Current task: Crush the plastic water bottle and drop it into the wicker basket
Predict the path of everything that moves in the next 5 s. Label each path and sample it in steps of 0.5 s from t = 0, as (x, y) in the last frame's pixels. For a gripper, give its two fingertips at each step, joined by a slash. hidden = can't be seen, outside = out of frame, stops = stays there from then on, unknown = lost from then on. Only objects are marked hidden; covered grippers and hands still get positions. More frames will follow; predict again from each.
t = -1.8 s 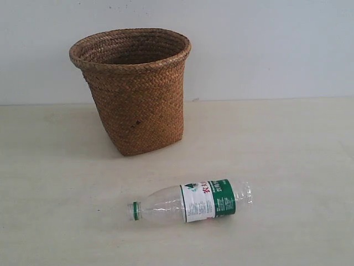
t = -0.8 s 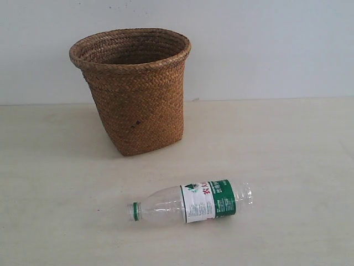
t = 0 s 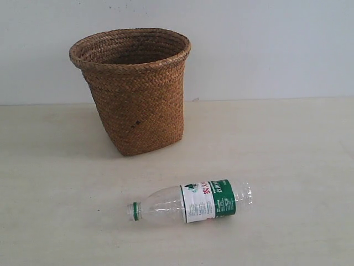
robot's left gripper: outside outside (40, 51)/(42, 51) (77, 60)/(79, 59) (102, 125)/(103, 126) (130, 163)/(132, 193) (130, 196)/(132, 222) (133, 202)/(135, 231) (136, 209)/(137, 225) (136, 209)/(137, 225) (129, 213)/(129, 230)

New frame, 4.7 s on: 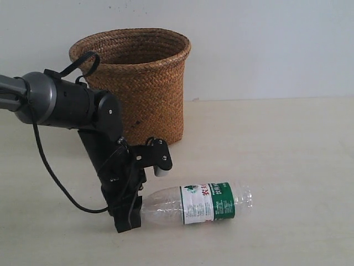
clear plastic water bottle with green and white label: (192, 205) (188, 208) (188, 207) (191, 208) (192, 208) (192, 208) (192, 208) (192, 208) (192, 210) stops
robot's left gripper: (135, 210)/(136, 226) (129, 213)/(128, 230) (129, 213)/(129, 229) (133, 214)/(133, 230) stops
robot's right gripper: outside outside outside (216, 174)/(216, 174) (222, 149)/(222, 149) (230, 166)/(230, 166) (219, 182)/(219, 182) (226, 191)/(226, 191) (225, 211)/(225, 211) (228, 211)/(228, 211) (231, 191)/(231, 191)

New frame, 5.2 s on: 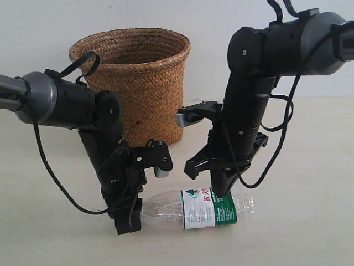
clear plastic water bottle with green and white label: (194, 209) (193, 209) (193, 208) (192, 208) (192, 208) (192, 208) (192, 208) (192, 183) (192, 151) (171, 106) (140, 77)
robot's left gripper: (135, 214)/(135, 230) (134, 214)/(135, 230) (134, 214)/(135, 230) (134, 214)/(135, 230) (133, 215)/(134, 231) (133, 215)/(134, 231) (133, 215)/(134, 231) (133, 210)/(134, 226) (130, 159)/(131, 176) (96, 94)/(99, 114) (60, 43)/(66, 66)
robot's right gripper: (218, 191)/(218, 191) (213, 200)/(213, 200) (213, 198)/(213, 198) (214, 212)/(214, 212) (223, 155)/(223, 155) (309, 104)/(309, 104) outside outside outside stops

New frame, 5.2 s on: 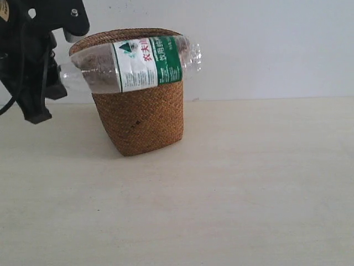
robot's left gripper: (52, 70)/(59, 92) (56, 58)/(67, 77) outside (82, 19)/(85, 20) (83, 19)/(85, 20) (85, 10)/(88, 11) outside outside outside outside outside

